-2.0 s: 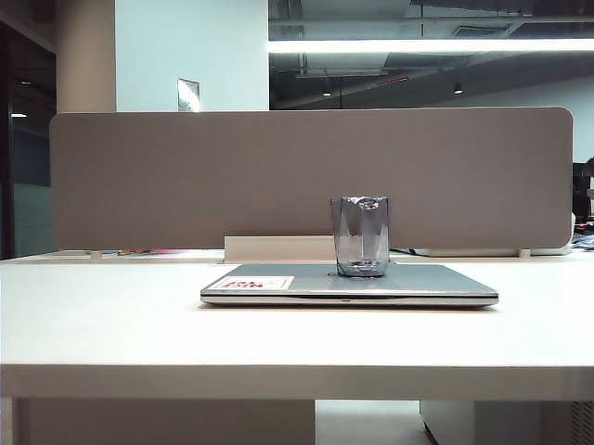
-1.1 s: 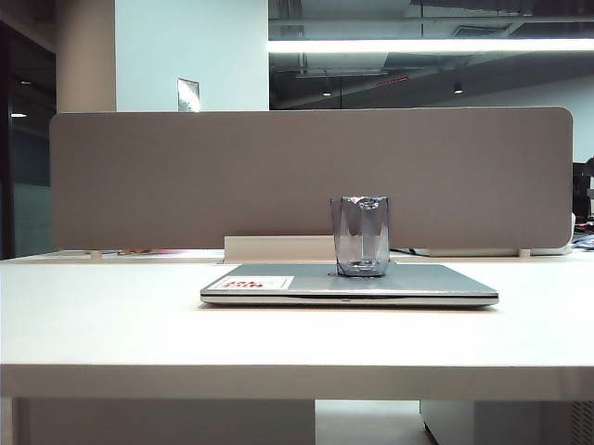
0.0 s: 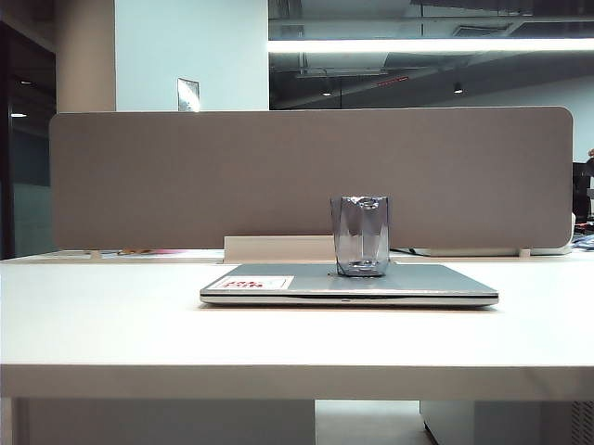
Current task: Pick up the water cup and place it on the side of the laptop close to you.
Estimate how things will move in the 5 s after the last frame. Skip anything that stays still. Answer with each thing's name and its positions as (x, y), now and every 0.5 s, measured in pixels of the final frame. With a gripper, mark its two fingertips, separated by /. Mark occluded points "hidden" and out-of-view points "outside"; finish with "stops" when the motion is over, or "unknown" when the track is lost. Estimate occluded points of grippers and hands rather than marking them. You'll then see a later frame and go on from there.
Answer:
robot's left gripper: outside (105, 44)/(105, 44) (227, 119)/(227, 119) (315, 172)/(315, 172) (350, 210)/(350, 210) (356, 221)/(356, 221) (368, 229)/(368, 229) (371, 225)/(371, 225) (375, 228)/(375, 228) (391, 216)/(391, 216) (391, 235)/(391, 235)

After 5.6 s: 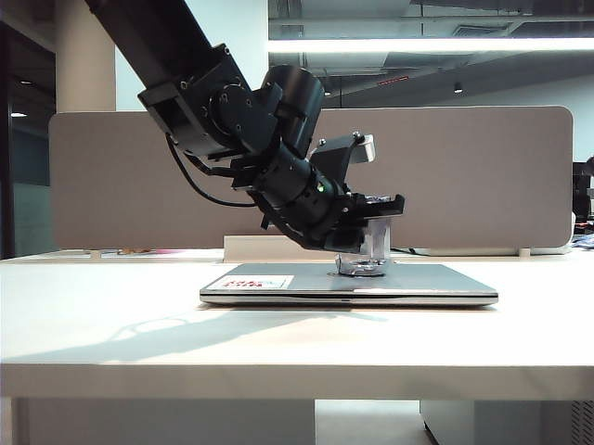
robot's left gripper: (367, 250)/(367, 250) (381, 241)/(381, 241) (389, 229)/(389, 229) (373, 245)/(373, 245) (383, 229)/(383, 229) (401, 223)/(401, 223) (397, 237)/(397, 237) (357, 190)/(357, 190) (348, 158)/(348, 158) (335, 139)/(335, 139) (305, 144)/(305, 144)
robot's right gripper: outside outside outside outside outside outside outside outside outside (491, 117)/(492, 118) (401, 199)/(402, 199)

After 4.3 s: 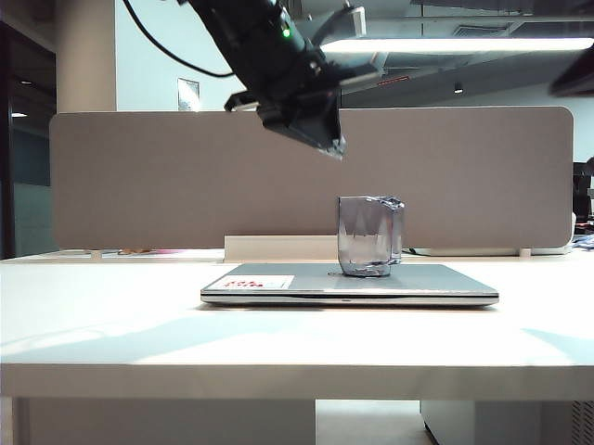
clear plastic cup with handle: (369, 235) (369, 235) (369, 235) (375, 235) (381, 235) (381, 235) (381, 235) (381, 235) (381, 235) (380, 233) (389, 195)
robot's left gripper: (341, 152)/(341, 152) (318, 138)/(318, 138) (288, 148)/(288, 148) (284, 145)/(284, 145) (284, 145)/(284, 145) (284, 145)/(284, 145) (286, 141)/(286, 141) (286, 141)/(286, 141) (285, 141)/(285, 141) (284, 144)/(284, 144) (282, 148)/(282, 148)
robot's right gripper: (559, 87)/(561, 87) (447, 170)/(448, 170) (367, 217)/(368, 217) (385, 225)/(387, 225) (422, 225)/(423, 225) (428, 227)/(430, 227) (418, 250)/(449, 253) (413, 244)/(439, 247) (414, 242)/(429, 244) (416, 239)/(422, 240) (419, 201)/(422, 201)

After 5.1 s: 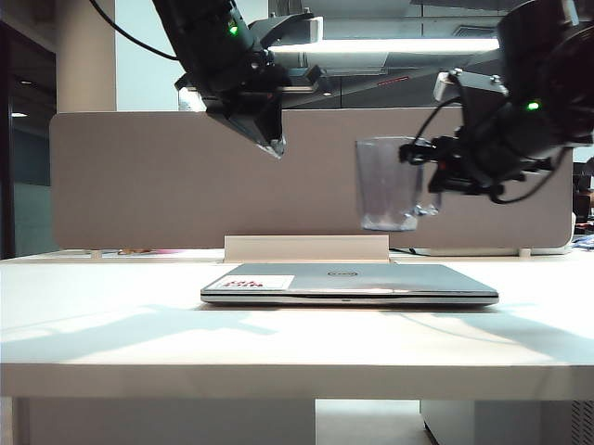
clear plastic cup with handle: (393, 183) (397, 215) (386, 250) (380, 258) (376, 270) (376, 268) (376, 269) stops
robot's left gripper: (280, 151)/(280, 151) (270, 149)/(270, 149) (264, 133)/(264, 133) (261, 137)/(261, 137) (261, 136)/(261, 136) (261, 136)/(261, 136) (261, 136)/(261, 136) (261, 136)/(261, 136) (261, 136)/(261, 136) (260, 138)/(260, 138) (256, 143)/(256, 143)
robot's right gripper: (431, 188)/(433, 189) (422, 206)/(425, 207) (438, 248)/(441, 248) (428, 258)/(431, 258) (423, 266)/(426, 266) (422, 266)/(427, 266) (420, 265)/(429, 266) (415, 264)/(433, 265) (434, 279)/(452, 280) (482, 233)/(484, 233) (567, 186)/(569, 186)

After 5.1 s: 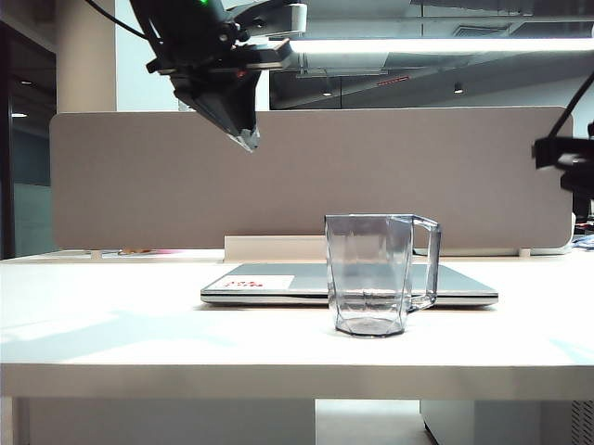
robot's left gripper: (253, 144)/(253, 144) (188, 125)/(188, 125) (100, 127)/(100, 127) (24, 143)/(24, 143) outside outside outside outside outside outside outside
robot's right gripper: (569, 180)/(571, 180) outside outside outside outside outside stops

